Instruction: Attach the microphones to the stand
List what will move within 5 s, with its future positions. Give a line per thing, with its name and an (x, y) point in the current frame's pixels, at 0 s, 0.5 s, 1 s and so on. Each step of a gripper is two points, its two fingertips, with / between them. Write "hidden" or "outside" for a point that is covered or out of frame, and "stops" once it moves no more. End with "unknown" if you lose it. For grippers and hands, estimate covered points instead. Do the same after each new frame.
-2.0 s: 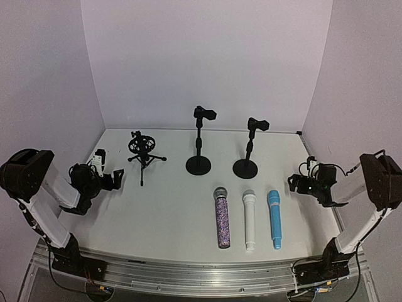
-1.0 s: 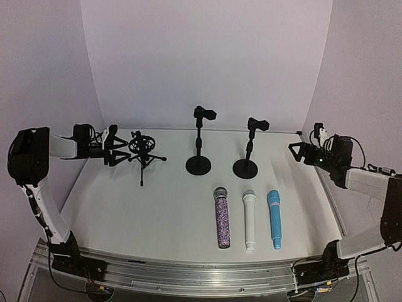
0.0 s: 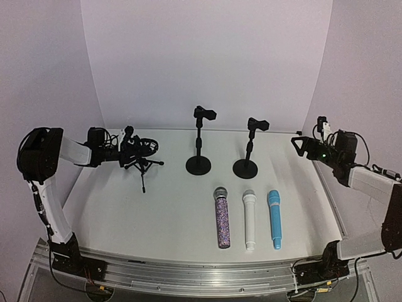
black tripod stand with shock mount: (143, 158) (154, 177) (156, 179) (157, 179) (157, 179) (157, 179) (157, 179) (157, 178) (158, 176) (157, 169) (156, 161)
robot's left gripper: (142, 151)/(143, 153) (152, 174)/(155, 177) (151, 172)/(154, 174) (148, 171)/(158, 180) (132, 158)/(136, 173) (145, 155)/(138, 175) (152, 157)/(144, 173) (151, 161)/(147, 169) (150, 157)/(146, 165) (147, 139)/(143, 148) (145, 131)/(141, 140)
robot's right gripper: (292, 139)/(307, 142) (286, 132)/(301, 132) (263, 136)/(277, 132) (257, 136)/(271, 130) (254, 136)/(268, 131) (254, 135)/(268, 130) (254, 136)/(268, 129) (254, 136)/(268, 129) (251, 137)/(264, 130) (221, 157)/(233, 147) (178, 170)/(187, 157)

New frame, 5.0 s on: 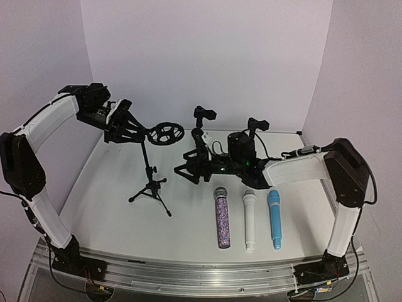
robot's right gripper: (176, 170)/(184, 157) (159, 172)/(163, 161) (151, 181)/(153, 173) (151, 178)/(152, 173) (154, 184)/(156, 178) (153, 179)/(155, 172) (154, 177)/(155, 174) (153, 176)/(154, 175) (154, 172)/(155, 174) (155, 170)/(156, 173) (164, 151)/(170, 168)

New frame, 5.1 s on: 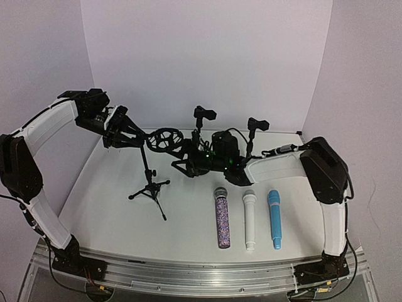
robot's right gripper: (166, 150)/(173, 164) (160, 187)/(166, 172) (155, 186)/(158, 174) (151, 178)/(154, 169) (152, 177)/(153, 171) (151, 177)/(153, 172) (152, 175)/(154, 173) (153, 170)/(155, 172) (157, 175)/(157, 175) (164, 167)/(170, 166) (158, 179)/(161, 166)

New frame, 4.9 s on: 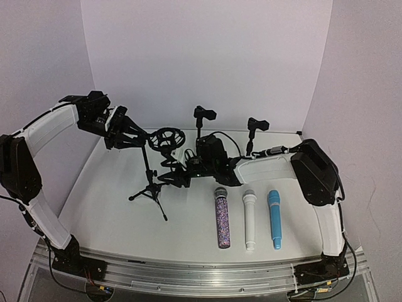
robot's right gripper: (159, 178)/(163, 165) (153, 179)/(155, 170) (154, 176)/(155, 171) (153, 175)/(155, 172) (153, 173)/(155, 173) (153, 172)/(155, 174) (153, 170)/(154, 174) (155, 168)/(155, 173) (154, 167)/(155, 175) (166, 165)/(168, 182) (199, 177)/(216, 187)

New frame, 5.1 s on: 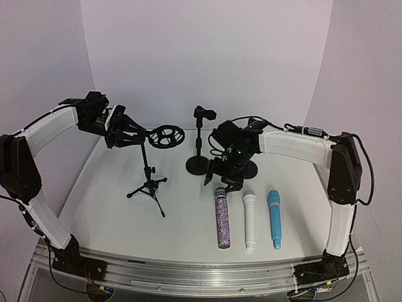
purple glitter microphone: (222, 218) (222, 218) (224, 216) (216, 168) (194, 102) (168, 76) (165, 86) (166, 87) (167, 89) (165, 94) (160, 101)
robot's right gripper: (205, 184)/(225, 192) (213, 207)/(232, 208) (219, 210)/(227, 210) (208, 161)/(217, 160) (194, 83)/(204, 82) (160, 60)/(168, 59) (158, 77)/(166, 75) (159, 79)/(167, 77) (159, 83)/(168, 81) (158, 88)/(166, 85) (151, 97)/(159, 92)

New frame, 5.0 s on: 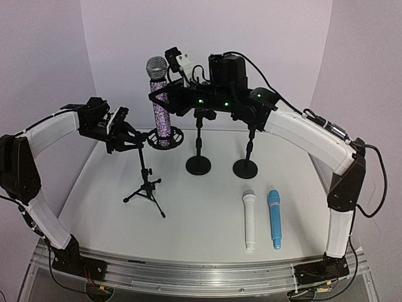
black tripod stand with shock mount: (153, 163) (153, 163) (153, 163) (153, 163) (153, 162) (148, 154) (141, 141) (138, 136) stops
purple glitter microphone: (160, 101) (160, 109) (162, 120) (164, 130) (164, 129) (159, 119) (150, 107) (147, 103) stops
robot's left gripper: (145, 140)/(143, 145) (145, 140)/(143, 145) (145, 140)/(143, 145) (145, 140)/(143, 145) (145, 139)/(143, 145) (139, 130)/(138, 134) (131, 119)/(131, 123) (129, 116)/(129, 120) (128, 117)/(129, 128) (122, 113)/(124, 132) (116, 116)/(119, 133)
robot's right gripper: (151, 97)/(159, 92) (149, 98)/(157, 91) (153, 114)/(161, 108) (154, 130)/(165, 121) (156, 133)/(175, 118) (172, 100)/(196, 85) (174, 105)/(198, 89) (182, 104)/(207, 92) (193, 120)/(216, 113) (199, 136)/(215, 132) (197, 134)/(212, 132)

